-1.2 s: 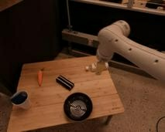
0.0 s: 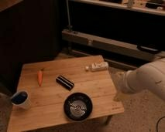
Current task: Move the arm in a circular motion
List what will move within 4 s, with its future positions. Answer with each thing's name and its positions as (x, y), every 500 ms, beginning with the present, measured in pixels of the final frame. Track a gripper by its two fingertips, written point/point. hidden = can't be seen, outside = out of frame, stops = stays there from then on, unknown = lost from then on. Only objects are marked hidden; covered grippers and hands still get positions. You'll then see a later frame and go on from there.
robot gripper: (115, 100)/(117, 74) (88, 108)/(88, 79) (58, 114)/(51, 82) (49, 96)/(46, 74) (58, 79)/(56, 65) (75, 70)/(75, 59) (94, 70)/(95, 59) (111, 77)/(114, 65) (122, 81)/(125, 69)

